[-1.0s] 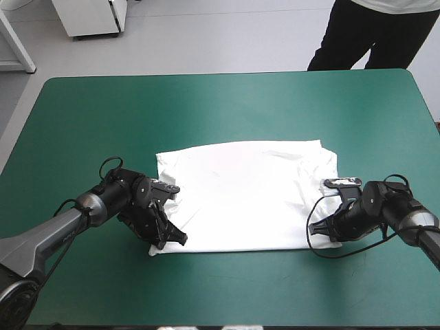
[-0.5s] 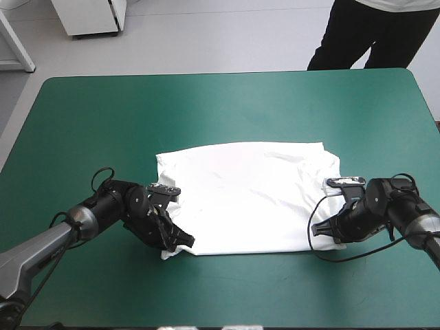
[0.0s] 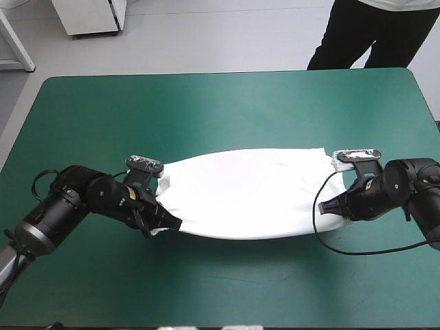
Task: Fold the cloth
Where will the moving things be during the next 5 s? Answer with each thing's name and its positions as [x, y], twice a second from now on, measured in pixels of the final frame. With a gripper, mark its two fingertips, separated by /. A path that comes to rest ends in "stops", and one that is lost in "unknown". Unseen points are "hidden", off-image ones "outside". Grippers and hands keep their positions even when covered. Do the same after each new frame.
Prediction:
white cloth garment: [253, 194] [253, 177] [253, 174] [250, 173] [250, 173] [250, 173] [250, 173] [250, 173] [250, 173] [244, 173] [242, 172]
left gripper: [157, 227]/[163, 227] [165, 190]/[171, 189] [173, 173]/[178, 172] [178, 169]/[183, 168] [167, 169]/[182, 165] [186, 169]/[202, 164] [222, 172]/[231, 167] [242, 176]/[247, 174] stops
right gripper: [340, 214]/[344, 217] [337, 178]/[341, 180] [334, 151]/[338, 153] [324, 152]/[329, 154] [322, 143]/[332, 148] [346, 135]/[353, 146] [359, 131]/[364, 146] [346, 133]/[347, 147] [332, 143]/[327, 162] [317, 155]/[313, 172] [315, 157]/[312, 170]

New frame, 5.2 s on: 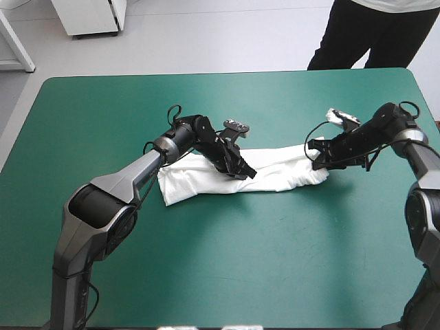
white cloth garment: [243, 172] [241, 169] [240, 165] [234, 163] [218, 166] [210, 171] [208, 172] [208, 172] [208, 172] [208, 173] [222, 173]
left gripper: [242, 179]/[247, 177] [222, 159]/[227, 157] [203, 140]/[208, 137] [172, 117]/[177, 112] [123, 99]/[127, 92] [106, 98]/[111, 91] [106, 99]/[111, 92] [109, 101]/[114, 94] [115, 102]/[120, 96] [117, 103]/[122, 96] [117, 106]/[122, 98]
right gripper: [316, 157]/[313, 168] [312, 148]/[310, 158] [309, 139]/[307, 147] [291, 133]/[290, 140] [237, 142]/[235, 150] [199, 154]/[198, 163] [208, 153]/[206, 164] [250, 144]/[247, 158] [257, 146]/[252, 163] [239, 153]/[235, 170] [257, 162]/[257, 170]

